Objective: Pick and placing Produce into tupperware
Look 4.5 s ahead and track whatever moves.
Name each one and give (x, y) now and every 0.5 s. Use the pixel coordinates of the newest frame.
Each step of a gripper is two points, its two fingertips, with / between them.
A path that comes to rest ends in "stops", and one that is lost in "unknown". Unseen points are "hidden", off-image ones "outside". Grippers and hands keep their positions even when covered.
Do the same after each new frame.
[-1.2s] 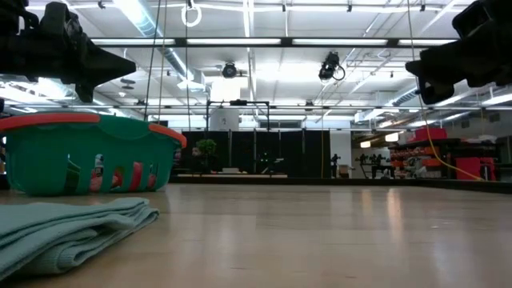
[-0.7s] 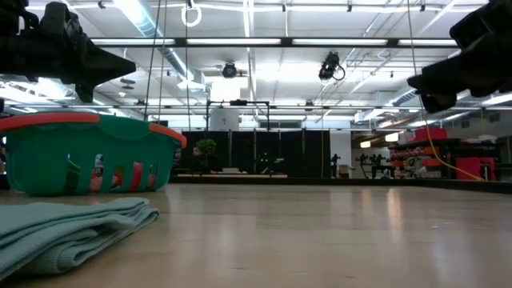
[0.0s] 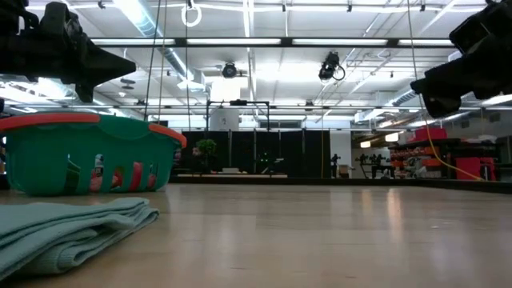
robot's right gripper: (426, 77)/(412, 87) (431, 33)/(417, 47) stops

